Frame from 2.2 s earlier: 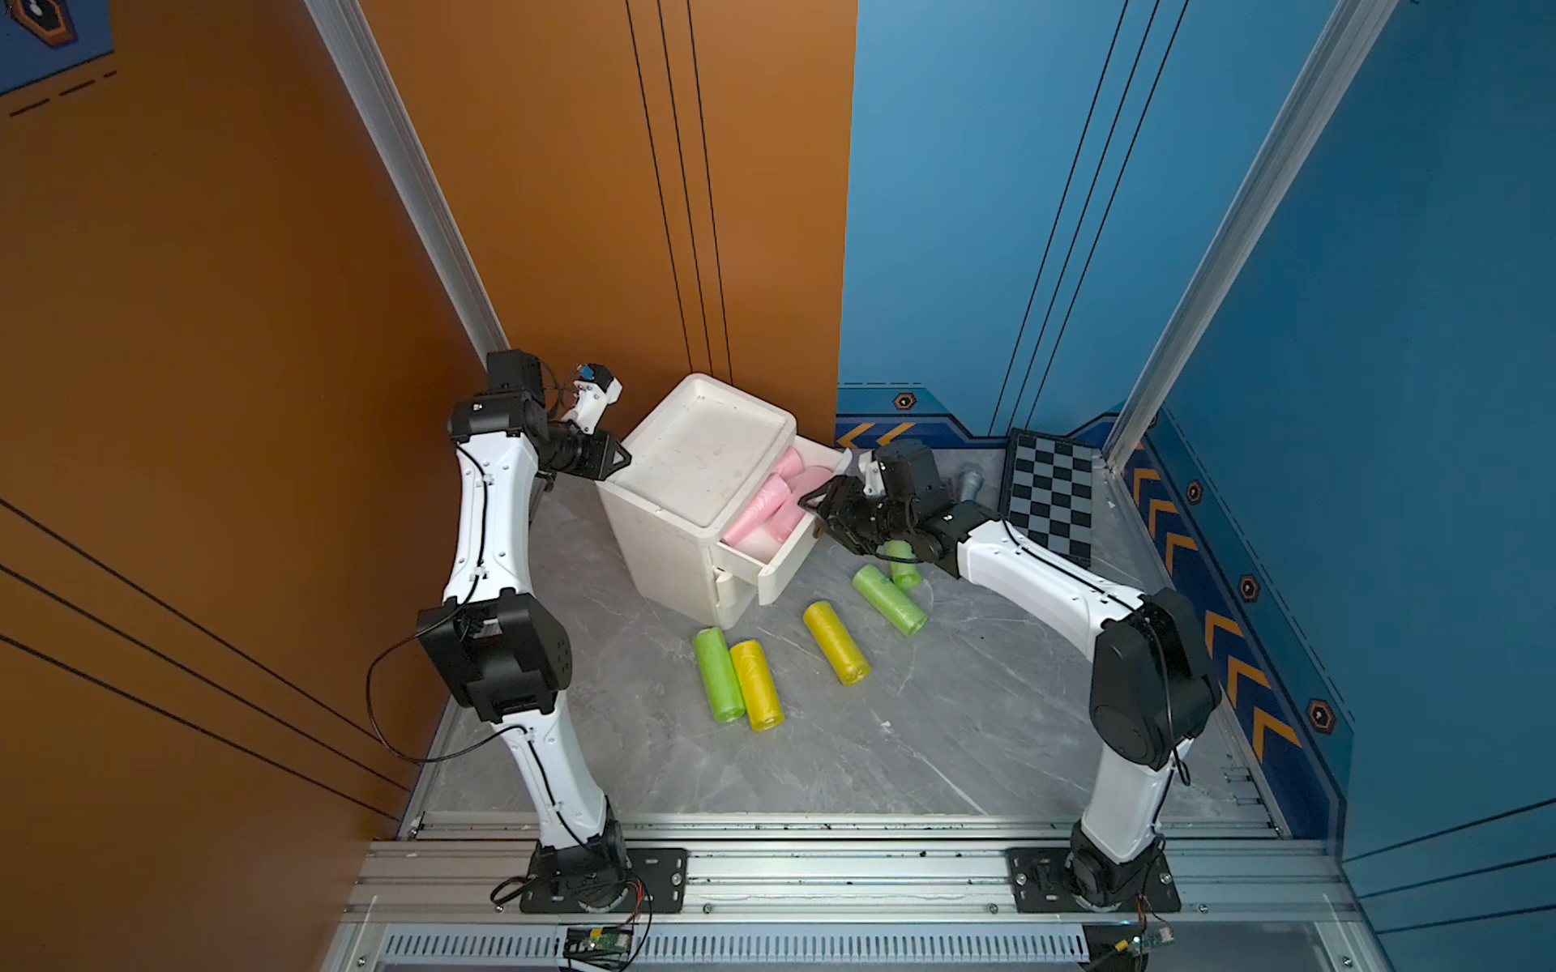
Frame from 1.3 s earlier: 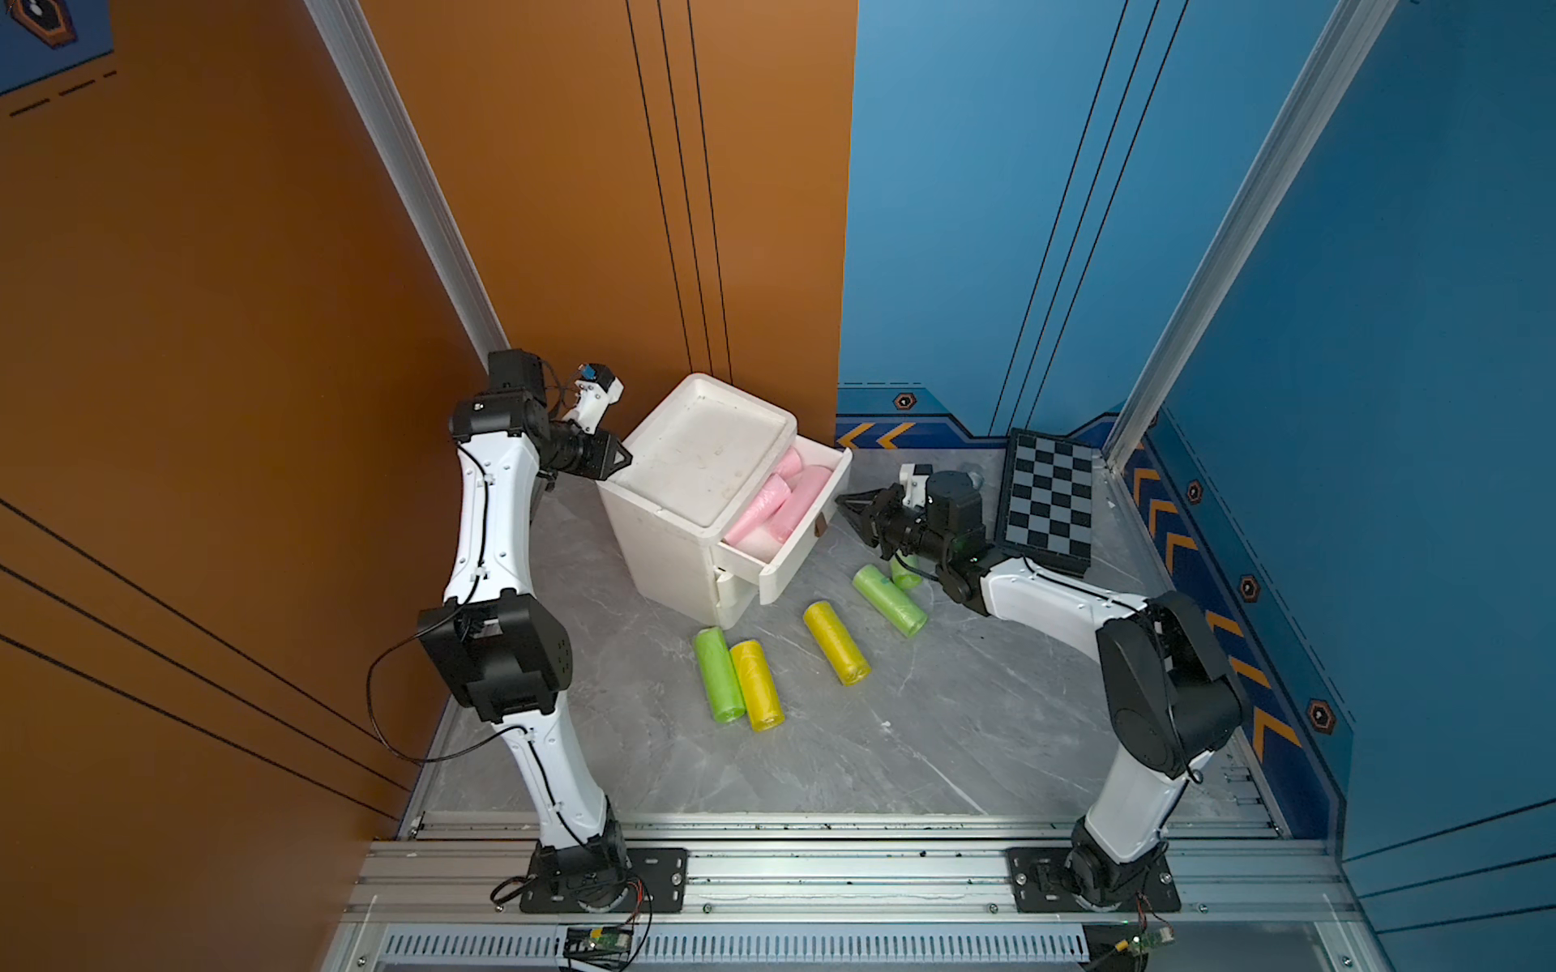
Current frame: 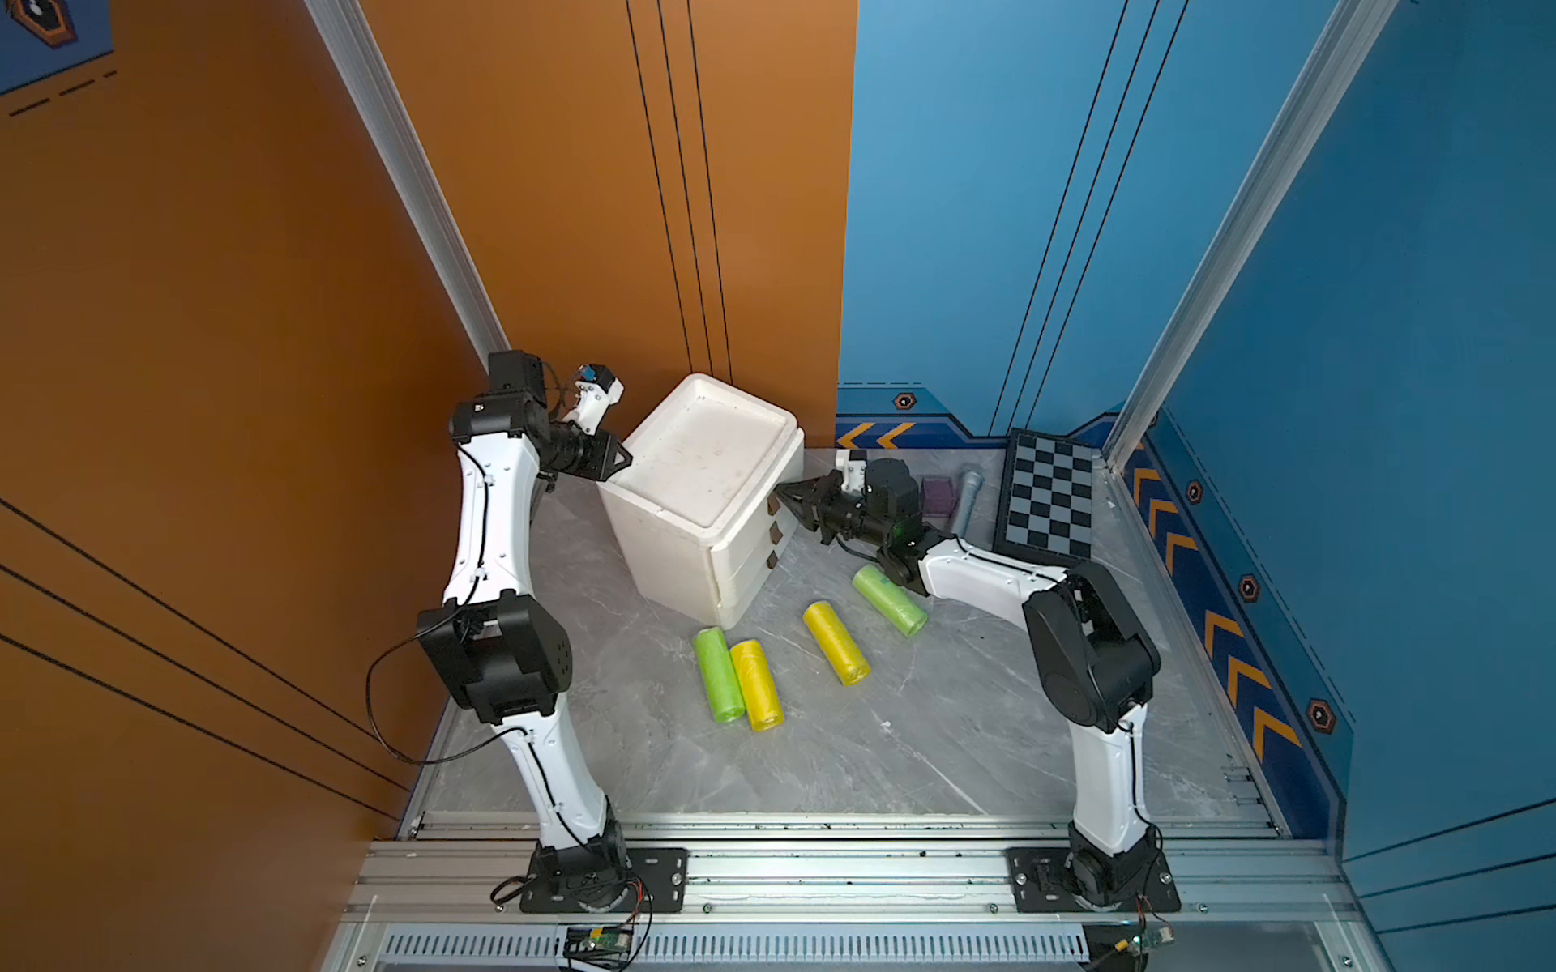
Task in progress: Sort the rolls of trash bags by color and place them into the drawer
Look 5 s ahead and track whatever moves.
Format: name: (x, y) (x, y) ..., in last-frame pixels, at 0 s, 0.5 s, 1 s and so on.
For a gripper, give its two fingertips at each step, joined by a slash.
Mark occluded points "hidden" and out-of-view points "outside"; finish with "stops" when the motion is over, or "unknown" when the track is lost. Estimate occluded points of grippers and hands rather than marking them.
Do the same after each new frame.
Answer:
robot's right gripper: (775, 489)/(776, 492) (766, 487)/(768, 494) (796, 516)/(803, 540) (799, 531)/(805, 555) (796, 538)/(801, 562) (795, 535)/(797, 556) (794, 536)/(793, 555) (795, 538)/(794, 550) (796, 542)/(795, 549) (796, 545)/(796, 547) (805, 552)/(805, 552)

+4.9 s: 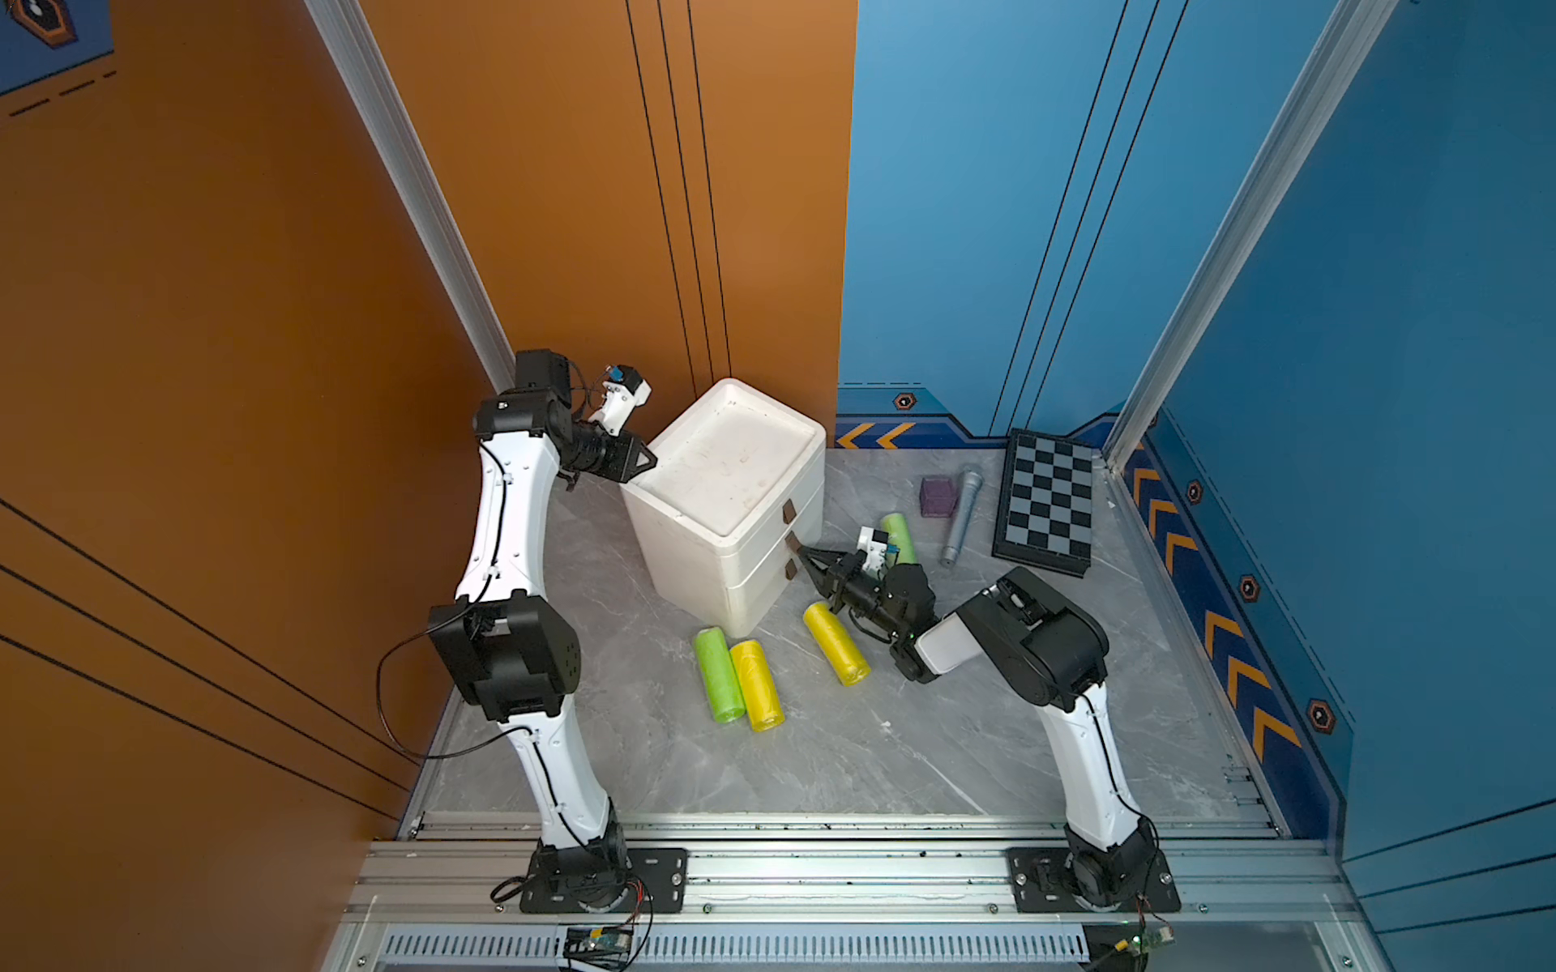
white middle drawer: (749, 530) (765, 539) (780, 547) (796, 556) stops
green trash bag roll: (890, 600) (890, 600) (890, 600) (890, 600) (890, 600) (890, 600) (890, 600) (890, 600) (890, 600) (910, 607) (907, 537)
robot's right gripper: (801, 550)/(800, 551) (819, 556)/(819, 557) (846, 571)/(846, 572) (869, 581)/(869, 582) (874, 577)/(875, 603) (901, 538)/(936, 551) (898, 585)/(937, 580) (880, 603)/(915, 594) (873, 615)/(906, 606) (901, 613)/(916, 612) (902, 543)/(915, 551)

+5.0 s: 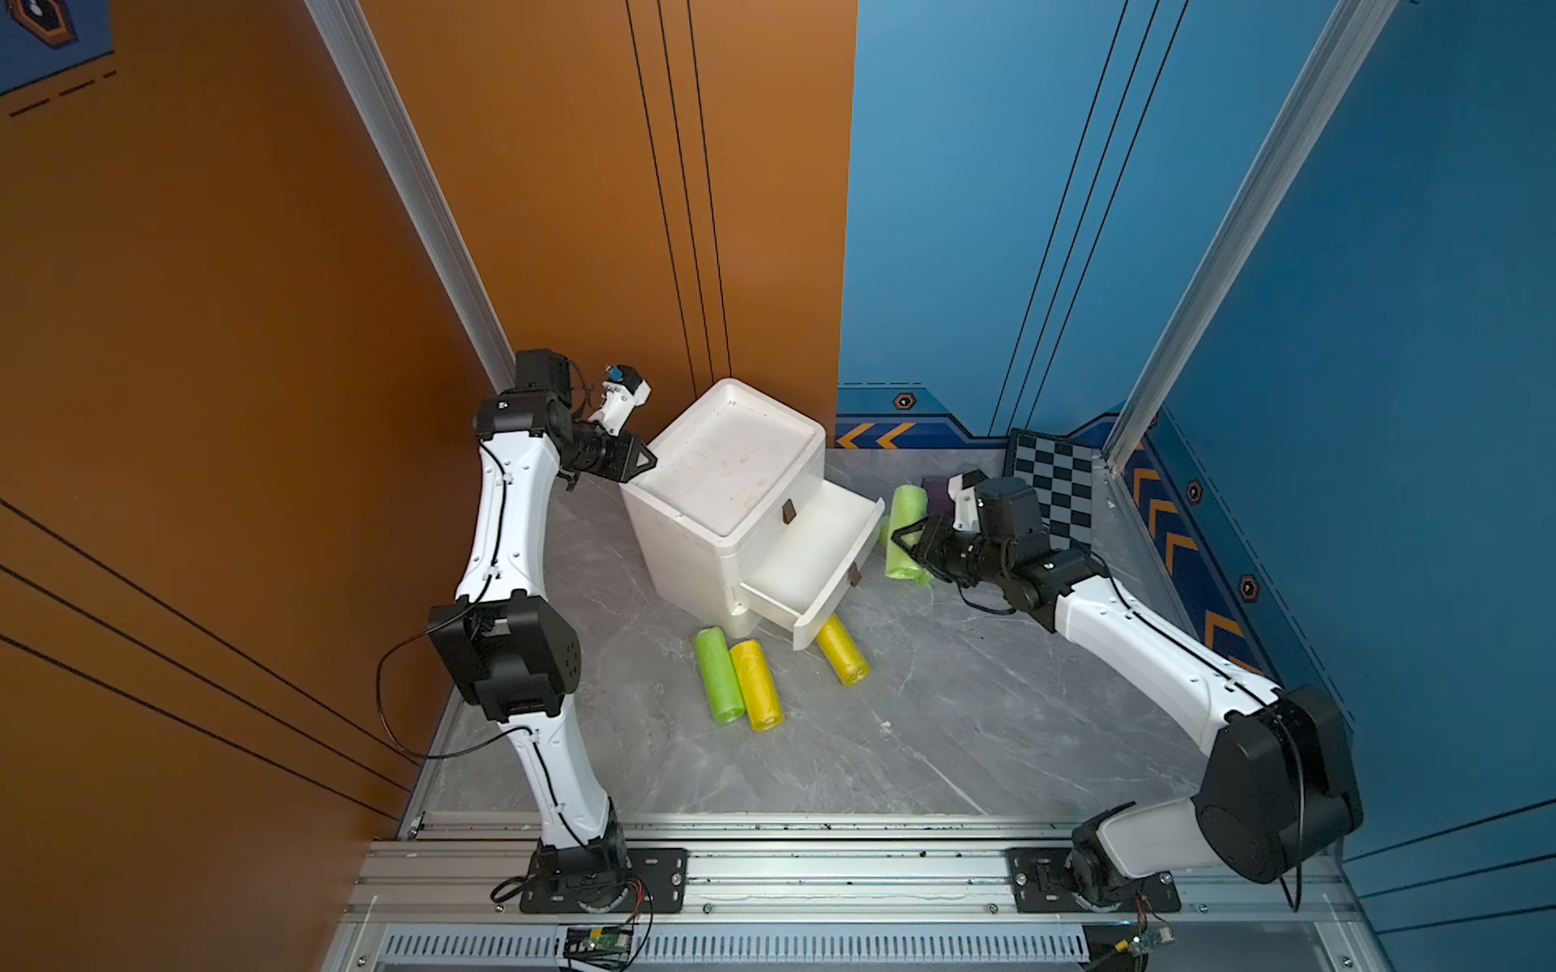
green trash bag roll: (907, 532) (846, 527) (822, 537) stops
green trash bag roll: (907, 552) hidden hidden (907, 552) (907, 552) (907, 552) (905, 552) (922, 546) (896, 521) (848, 521) (810, 542)
robot's right gripper: (895, 538)/(907, 547) (834, 521)/(841, 542) (813, 499)/(825, 533) (875, 466)/(900, 493) (893, 506)/(929, 511) (894, 534)/(928, 532) (891, 547)/(913, 545) (907, 554)/(925, 555) (913, 487)/(928, 498) (824, 510)/(835, 525) (794, 520)/(811, 543)

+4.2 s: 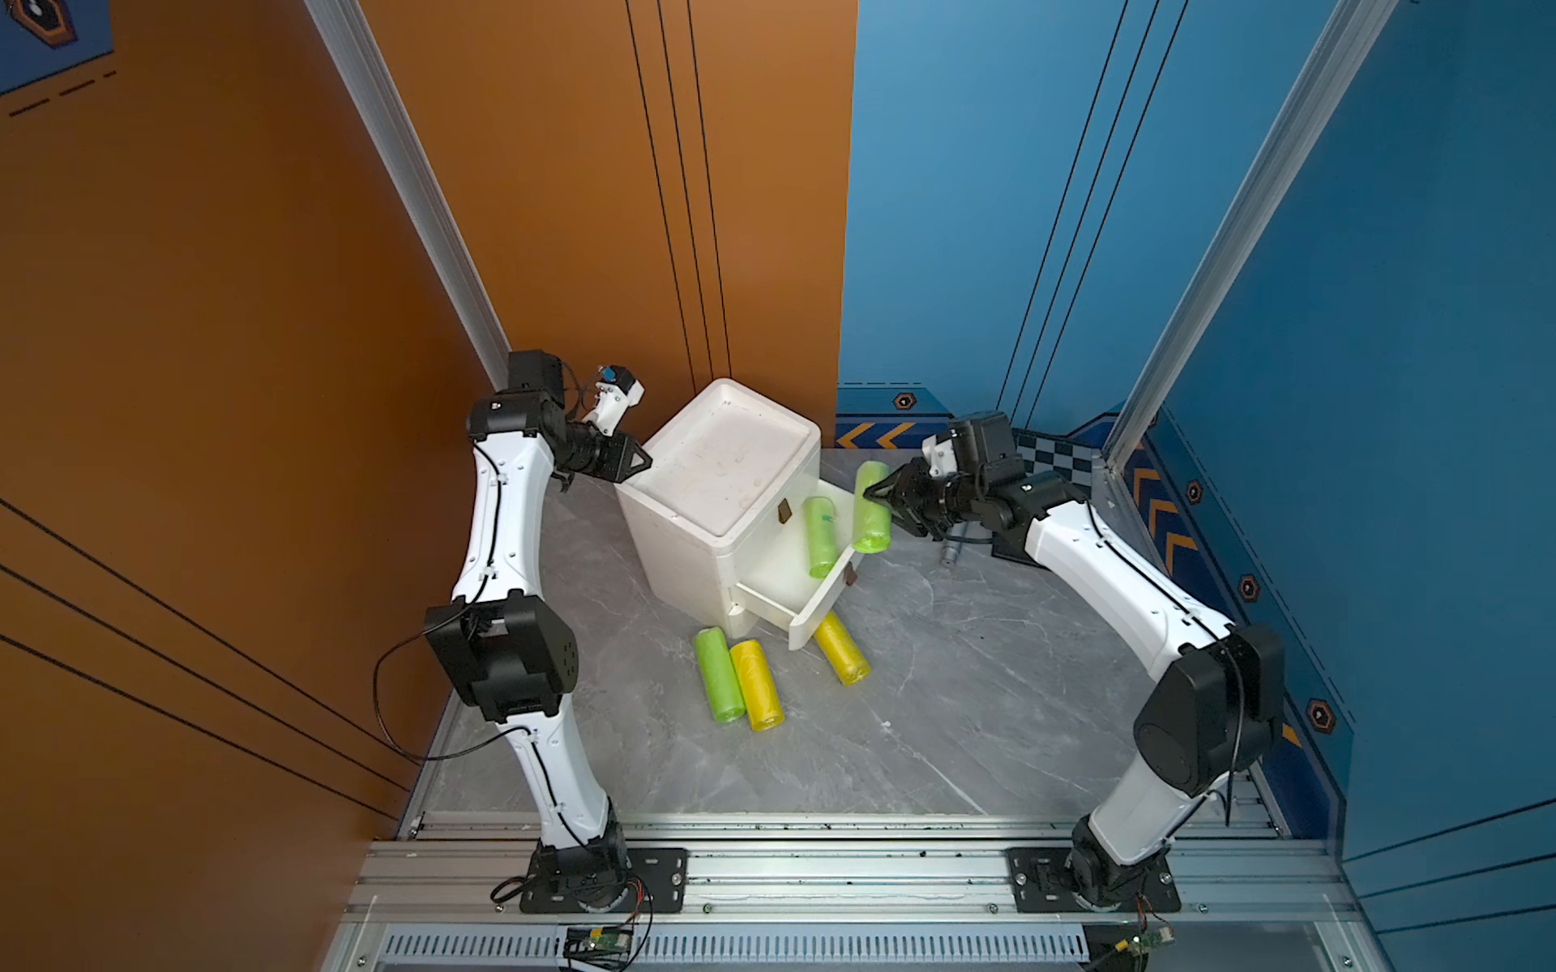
green trash bag roll: (870, 508) (833, 529) (795, 550) (778, 562) stops
robot's right gripper: (868, 493)/(881, 508) (807, 519)/(818, 535) (784, 515)/(805, 543) (791, 513)/(814, 538) (731, 630)/(768, 623) (724, 685)/(764, 667) (723, 685)/(762, 665) (717, 682)/(757, 661) (713, 700)/(751, 677) (704, 700)/(741, 678) (703, 701)/(738, 679)

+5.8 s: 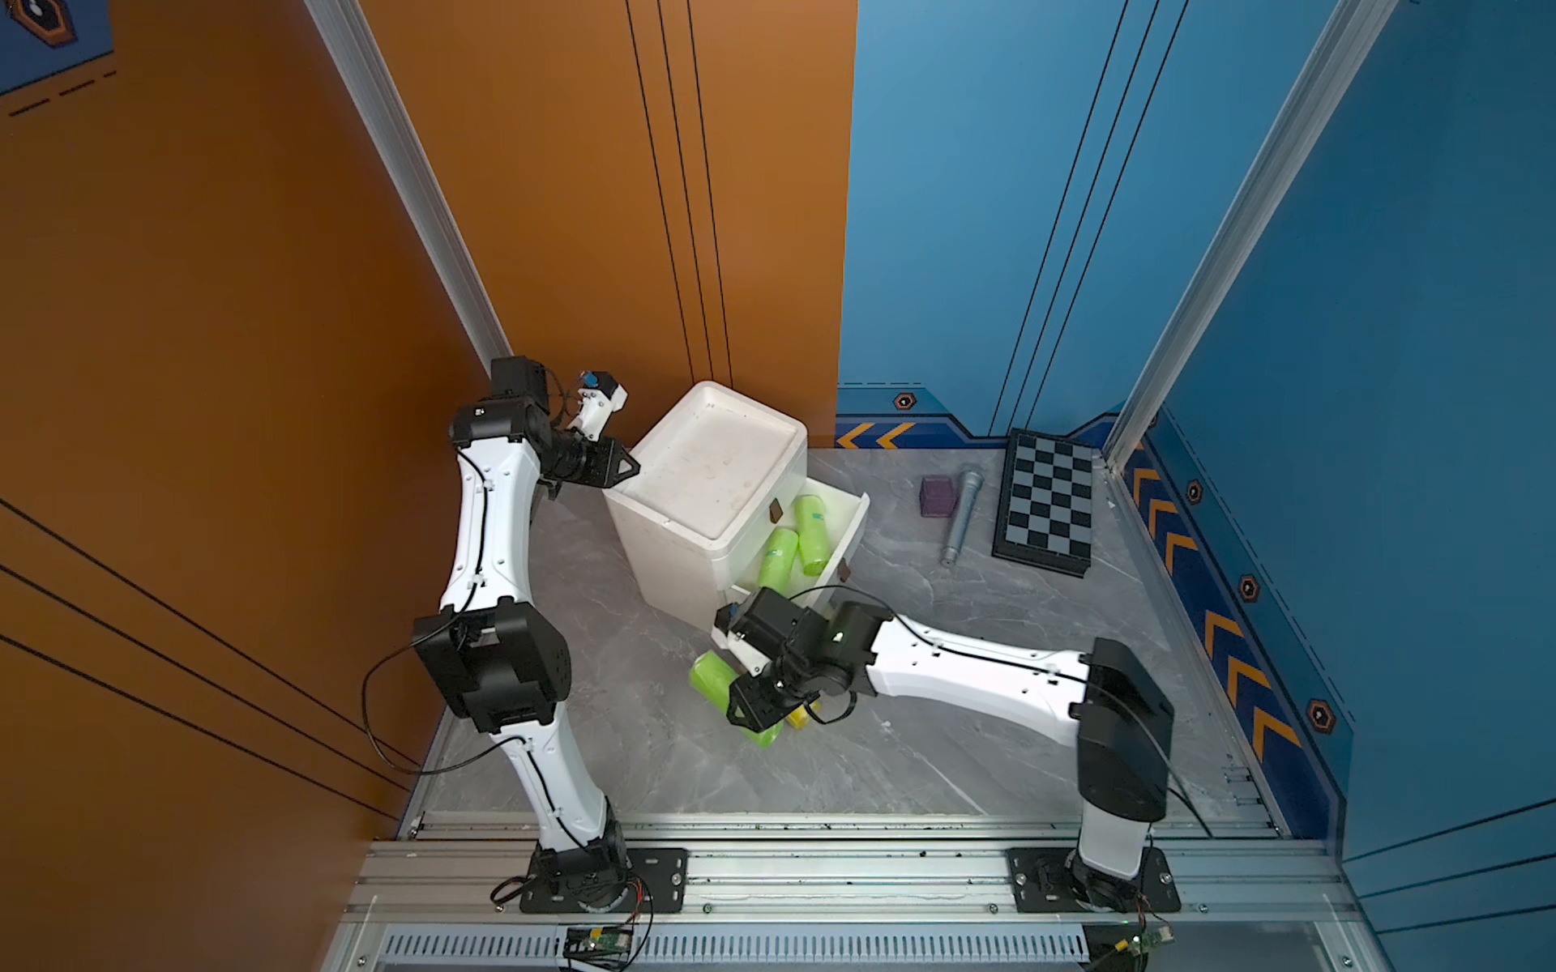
green trash bag roll: (734, 697) (816, 543) (813, 516) (797, 528) (788, 549) (788, 553) (785, 559) stops
robot's right gripper: (733, 718)/(752, 705) (816, 540)/(831, 549) (797, 510)/(813, 522) (784, 512)/(820, 531) (818, 480)/(842, 492) (794, 504)/(814, 519) (784, 495)/(800, 514) (779, 496)/(790, 520) (837, 457)/(853, 480) (856, 541)/(864, 547) (846, 560)/(849, 562)

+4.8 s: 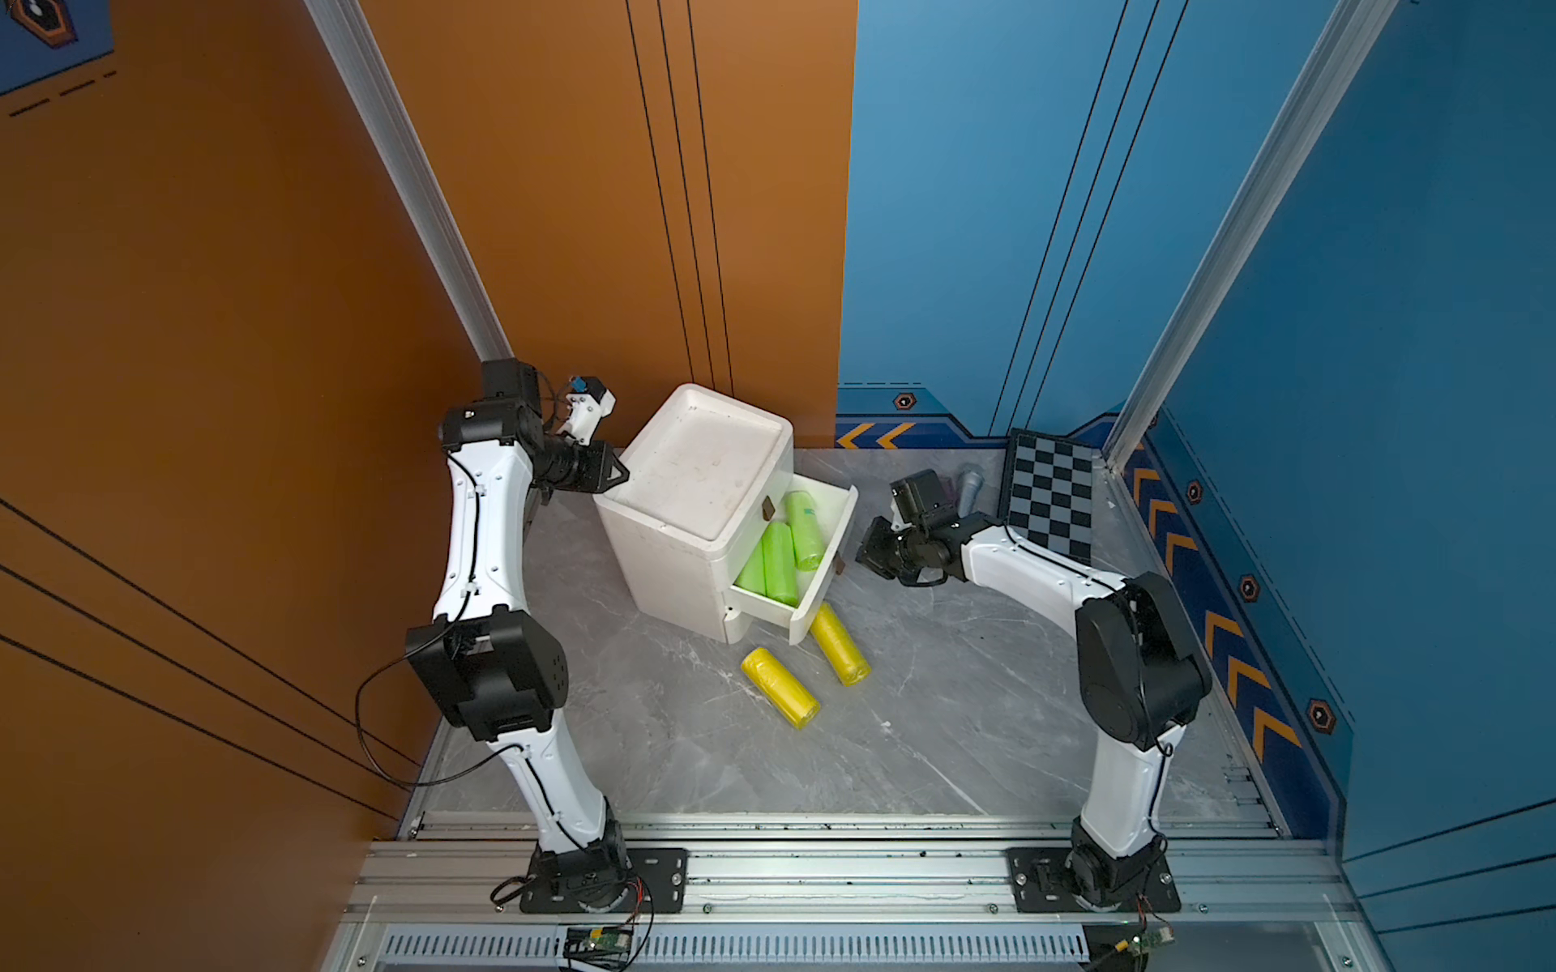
white middle drawer: (778, 552) (771, 547) (724, 530) stops
robot's right gripper: (857, 557)/(860, 559) (832, 549)/(835, 552) (772, 539)/(776, 541) (780, 541)/(795, 553) (792, 541)/(801, 563) (783, 544)/(789, 566) (781, 562)/(787, 583) (781, 553)/(783, 575) (782, 550)/(780, 565) stops

